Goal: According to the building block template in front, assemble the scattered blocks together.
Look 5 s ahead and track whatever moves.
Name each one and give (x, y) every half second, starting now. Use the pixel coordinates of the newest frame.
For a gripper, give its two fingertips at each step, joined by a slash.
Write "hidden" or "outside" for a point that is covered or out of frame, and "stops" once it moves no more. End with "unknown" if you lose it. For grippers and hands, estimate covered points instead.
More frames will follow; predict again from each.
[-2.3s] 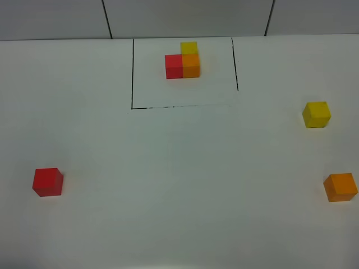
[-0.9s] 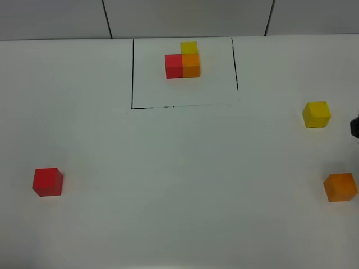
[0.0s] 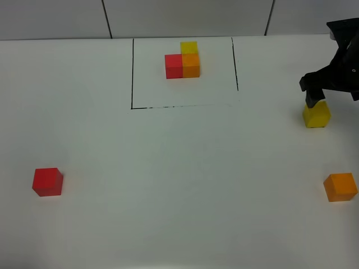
yellow block: (316, 114) (316, 114) (316, 114) (290, 122) (246, 133) (213, 138) (196, 140) (192, 138) stops
right gripper: (310, 106)/(357, 100) (307, 112)/(347, 107) (303, 117)/(338, 115) (281, 130)/(302, 121) (246, 146)/(249, 127) (213, 150)/(216, 131) (197, 151)/(197, 133) (193, 150)/(193, 131) (191, 150)/(191, 131) (191, 150)/(191, 130) (193, 157)/(192, 125)

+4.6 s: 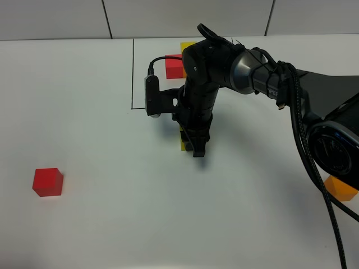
orange block: (340, 187) (340, 187) (340, 187) (340, 187) (340, 187) (340, 187) (338, 187) (316, 183) (271, 176) (226, 168) (196, 162)
right gripper: (191, 150)/(191, 130) (194, 160)/(193, 122) (201, 138)/(205, 103) (286, 169)/(312, 156) (327, 183)/(358, 180) (325, 193)/(358, 189) (322, 197)/(357, 194) (305, 191)/(337, 191) (258, 183)/(293, 182) (212, 175)/(249, 173) (180, 169)/(219, 167)

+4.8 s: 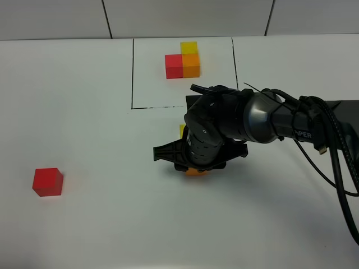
orange block: (196, 163) (195, 160) (194, 158) (194, 157) (193, 156) stops
right gripper: (180, 169)/(219, 168) (179, 168)/(218, 165) (177, 166)/(216, 162) (176, 165)/(215, 160) (176, 164)/(214, 160) (175, 163)/(213, 159) (175, 163)/(215, 159) (183, 153)/(227, 148) (205, 124)/(258, 116) (292, 72)/(340, 69) (348, 78)/(358, 76)

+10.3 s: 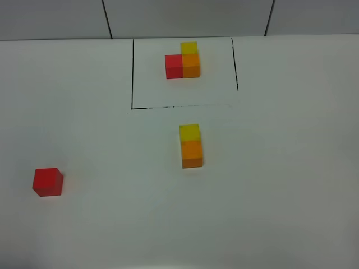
red block: (48, 182) (48, 182) (48, 182) (48, 182) (48, 182) (48, 182) (48, 182) (48, 181) (62, 156) (117, 156) (155, 159)
left gripper: outside outside outside (7, 170)/(0, 173) (49, 181)/(2, 183) (63, 186)/(10, 188) (66, 191)/(17, 194) (62, 196)/(31, 197) (62, 173)/(52, 154) (112, 171)/(109, 150) (149, 173)/(150, 152)

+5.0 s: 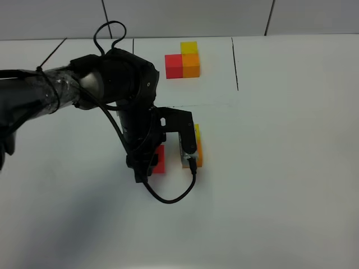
red block: (154, 159) (162, 155) (167, 154) (168, 154) (169, 155) stops
left gripper: (148, 173)/(149, 152) (156, 168)/(157, 148) (160, 168)/(162, 147) (162, 168)/(163, 147) (163, 169)/(164, 148) (164, 169)/(164, 148) (165, 170)/(165, 149) (165, 169)/(165, 149) (164, 166)/(163, 144) (160, 157)/(156, 130) (156, 147)/(149, 116)

